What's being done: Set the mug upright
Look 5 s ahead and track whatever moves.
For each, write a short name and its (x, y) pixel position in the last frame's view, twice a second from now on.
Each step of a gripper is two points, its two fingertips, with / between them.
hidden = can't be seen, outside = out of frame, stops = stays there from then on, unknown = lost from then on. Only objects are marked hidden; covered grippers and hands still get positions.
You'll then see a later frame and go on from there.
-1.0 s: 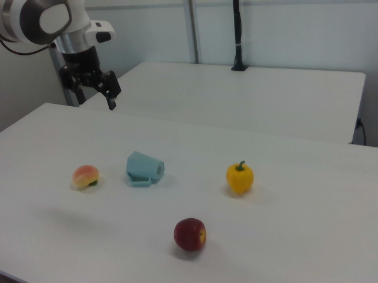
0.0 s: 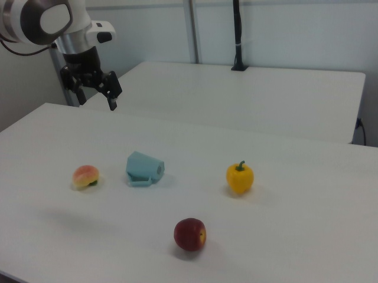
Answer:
gripper: (114, 108)/(86, 104) (111, 110)/(83, 105) (110, 115)/(85, 111) (114, 122)/(94, 121) (120, 132)/(104, 132) (124, 143)/(110, 146) (132, 150)/(119, 156) (144, 155)/(130, 161) (153, 159)/(141, 165) (154, 165)/(150, 168) (154, 165)/(152, 165)

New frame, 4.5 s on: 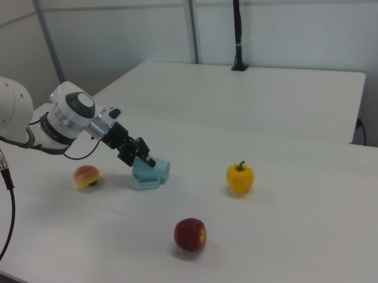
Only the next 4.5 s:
light blue mug: (151, 172) (146, 167) (141, 162) (136, 159) (135, 168) (135, 177) (134, 182) stops
gripper: (154, 165)/(150, 168) (154, 165)/(153, 165) (147, 156)/(145, 156) (152, 165)/(149, 165) (150, 183)/(147, 183) (152, 188)/(139, 185) (155, 163)/(128, 159) (125, 121)/(101, 113) (94, 111)/(74, 101) (110, 108)/(83, 103)

